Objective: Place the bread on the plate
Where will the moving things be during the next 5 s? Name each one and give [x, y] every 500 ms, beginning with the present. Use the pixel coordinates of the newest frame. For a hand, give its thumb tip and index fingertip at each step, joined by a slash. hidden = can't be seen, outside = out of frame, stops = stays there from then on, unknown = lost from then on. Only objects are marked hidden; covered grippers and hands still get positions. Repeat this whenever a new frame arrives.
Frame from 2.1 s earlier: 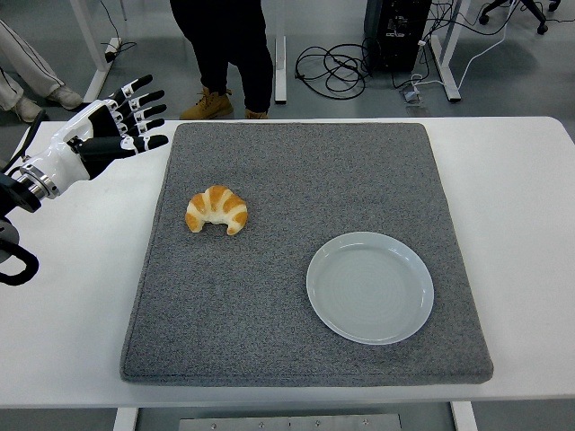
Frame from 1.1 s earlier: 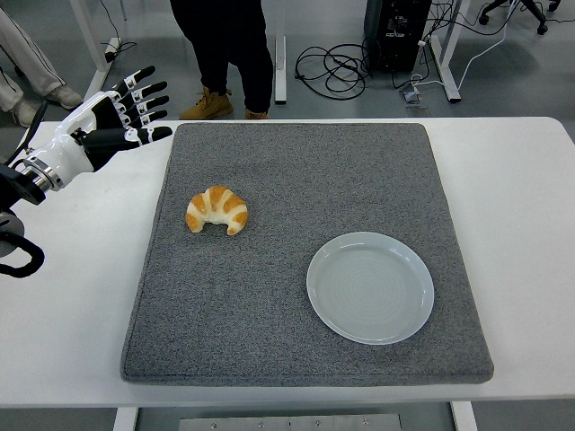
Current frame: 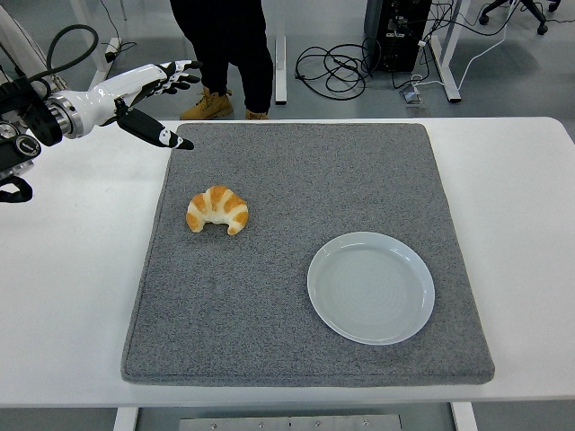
croissant: [217, 207] [217, 207] [217, 207] [217, 207] [217, 207] [219, 205] [220, 200] [230, 182] [250, 143] [330, 146] [368, 181]
black and white robot hand: [192, 146]/[202, 64] [202, 178]/[233, 102] [208, 207]/[240, 135] [212, 226]/[240, 156] [220, 232]/[244, 162] [226, 226]/[246, 168] [230, 218]/[247, 182] [239, 199]/[256, 172] [258, 161]/[278, 134] [335, 166]/[360, 141] [372, 201]/[400, 178]

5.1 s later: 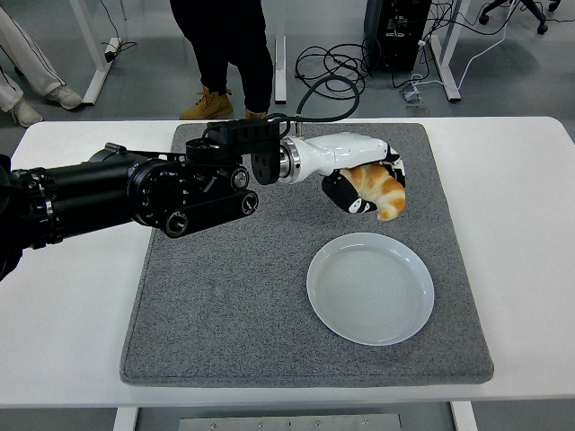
croissant: [373, 188] [382, 229] [381, 265] [374, 280] [370, 287] stops
black and white robot hand: [376, 207]/[404, 185] [386, 248]/[415, 226] [384, 284]/[413, 263] [378, 299]/[409, 273] [374, 309]/[418, 258] [377, 304]/[424, 245] [374, 259]/[407, 190] [343, 179]/[351, 103] [279, 115]/[261, 45] [197, 79]/[161, 24] [136, 56]/[93, 12]

